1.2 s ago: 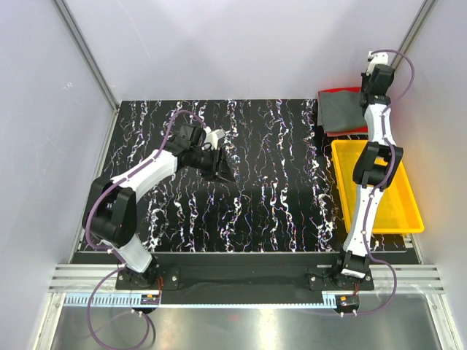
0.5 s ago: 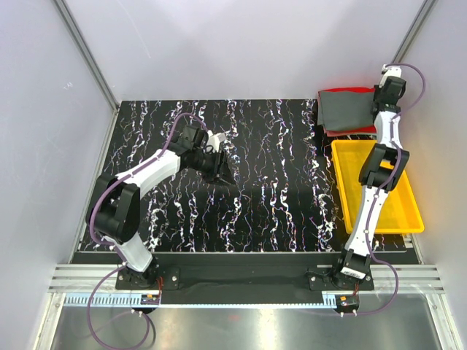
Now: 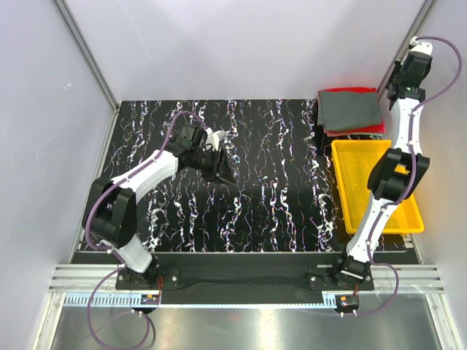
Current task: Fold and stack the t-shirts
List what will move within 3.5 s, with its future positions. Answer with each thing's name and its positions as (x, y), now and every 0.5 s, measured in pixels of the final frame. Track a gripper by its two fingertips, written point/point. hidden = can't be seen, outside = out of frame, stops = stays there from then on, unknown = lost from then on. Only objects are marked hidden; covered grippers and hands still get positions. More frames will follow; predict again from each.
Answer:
robot's left gripper: (230, 183)/(236, 182) (230, 182)/(236, 182) (230, 182)/(236, 182) (230, 182)/(237, 182) (226, 155)/(233, 156) (209, 144)/(220, 147) (187, 169)/(205, 175) (185, 173)/(203, 180)
robot's right gripper: (396, 80)/(396, 80) (378, 118)/(378, 118) (380, 125)/(380, 125) (377, 131)/(377, 131) (391, 123)/(394, 125) (332, 131)/(355, 144) (318, 165)/(338, 174) (318, 165)/(339, 174)

